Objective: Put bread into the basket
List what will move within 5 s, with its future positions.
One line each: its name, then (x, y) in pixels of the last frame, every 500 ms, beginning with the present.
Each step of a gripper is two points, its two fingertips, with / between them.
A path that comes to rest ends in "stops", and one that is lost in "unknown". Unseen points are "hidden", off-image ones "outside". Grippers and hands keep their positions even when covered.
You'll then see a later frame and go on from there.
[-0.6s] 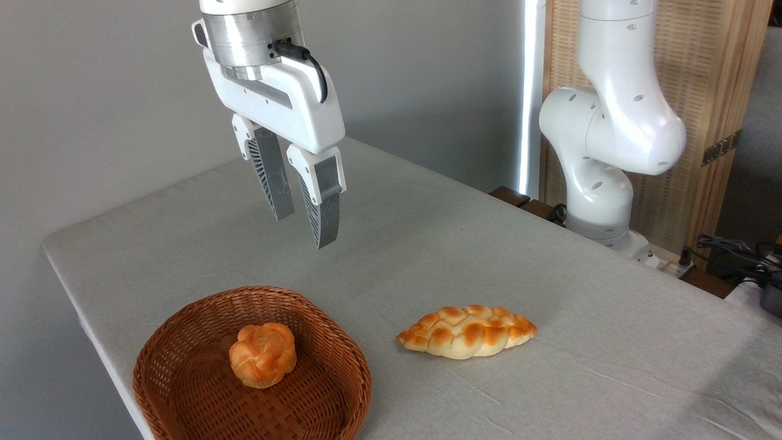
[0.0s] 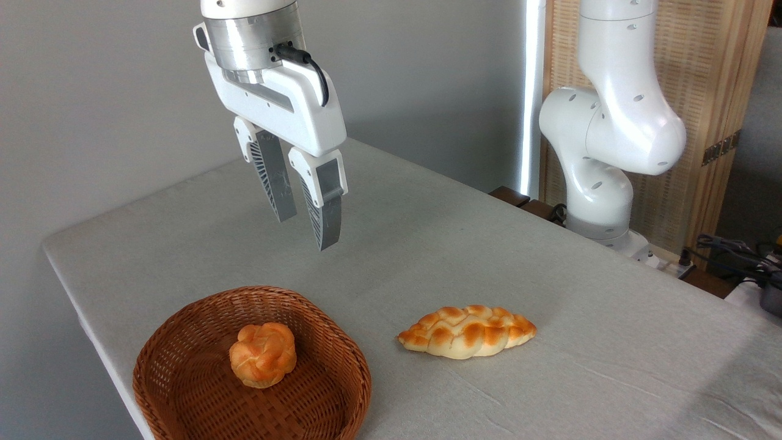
long braided bread: (467, 332) (465, 334) (464, 337) (462, 337) (458, 334) (414, 336) (344, 343) (274, 349) (248, 368) (252, 394) (254, 405)
robot gripper: (288, 219)/(329, 248) (360, 261)/(386, 289) (431, 303)/(443, 331) (459, 321)/(464, 346) (453, 318)/(458, 340) (410, 318)/(414, 339) (344, 321)/(347, 342) (278, 325)/(280, 345) (252, 332)/(253, 358) (252, 341)/(253, 377) (242, 302)/(263, 340)

